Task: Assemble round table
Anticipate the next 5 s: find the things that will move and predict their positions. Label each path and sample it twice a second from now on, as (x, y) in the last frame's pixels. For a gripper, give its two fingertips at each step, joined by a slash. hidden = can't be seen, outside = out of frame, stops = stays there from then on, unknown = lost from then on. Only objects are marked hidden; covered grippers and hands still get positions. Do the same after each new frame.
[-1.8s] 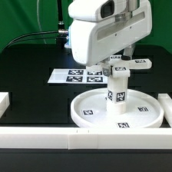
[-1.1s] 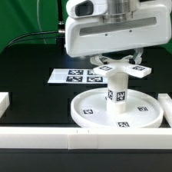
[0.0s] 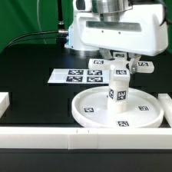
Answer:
white cross-shaped table base: (121, 66) (121, 67) (119, 66) (118, 67) (118, 68) stops
gripper: (113, 68)/(129, 72) (116, 68)/(126, 73) (119, 68)/(119, 73) (122, 68)/(116, 73) (125, 56)/(119, 60) (121, 58)/(129, 61) (119, 58)/(140, 59) (112, 59)/(144, 57) (117, 64)/(149, 58) (113, 67)/(136, 58) (115, 69)/(127, 57)

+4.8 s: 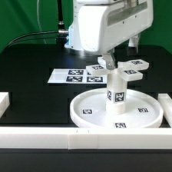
white cross-shaped table base: (117, 68) (117, 68) (117, 68) (116, 67) (116, 67) (117, 67) (121, 67) stops
gripper: (115, 67)/(130, 56) (115, 70)/(123, 58) (112, 75)/(120, 63) (113, 74)/(120, 64) (113, 73)/(120, 65) (108, 73)/(125, 66) (109, 72)/(131, 69) (110, 70)/(131, 70) (112, 69)/(128, 71) (114, 68)/(125, 72) (118, 68)/(120, 72)

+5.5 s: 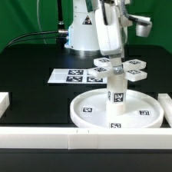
gripper: (121, 67)/(119, 73) (124, 55)/(125, 59) (119, 58)/(138, 60) (117, 62)/(144, 61) (113, 63)/(147, 60) (116, 65)/(148, 60) (117, 66)/(138, 58) (114, 68)/(126, 58) (113, 72)/(119, 62) (115, 72)/(122, 62) (117, 71)/(128, 61)

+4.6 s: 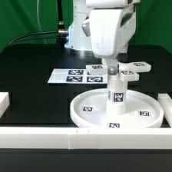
white cross-shaped table base: (119, 69) (118, 69) (115, 69) (113, 69) (113, 69) (113, 69) (113, 69) (113, 69) (111, 69) (109, 69) (112, 69)
white cylindrical table leg: (117, 89) (117, 89) (114, 89) (113, 89) (113, 89) (113, 89) (113, 89) (113, 89) (110, 89) (109, 89) (110, 89)
white round tabletop: (117, 111) (117, 111) (114, 111) (113, 111) (113, 111) (113, 111) (113, 111) (113, 111) (110, 111) stops
gripper: (115, 73)/(121, 62) (118, 71)/(130, 61) (111, 72)/(121, 62) (109, 72)/(118, 61) (109, 72)/(118, 62) (110, 72)/(116, 62) (113, 73)/(113, 62) (112, 75)/(113, 64) (109, 74)/(110, 66) (107, 74)/(112, 67) (103, 72)/(119, 67)

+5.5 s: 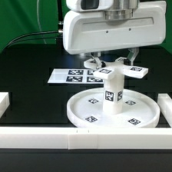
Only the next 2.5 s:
white cross-shaped table base: (115, 68) (117, 67) (118, 68) (119, 68) (119, 68) (120, 68)
white cylindrical table leg: (114, 88) (116, 88) (117, 88) (118, 89) stops
white round tabletop: (113, 110) (116, 109) (117, 110) (118, 110) stops
gripper: (105, 71)/(125, 68) (107, 69)/(129, 69) (111, 68)/(130, 71) (112, 68)/(128, 71) (115, 67)/(123, 72) (116, 61)/(127, 66)

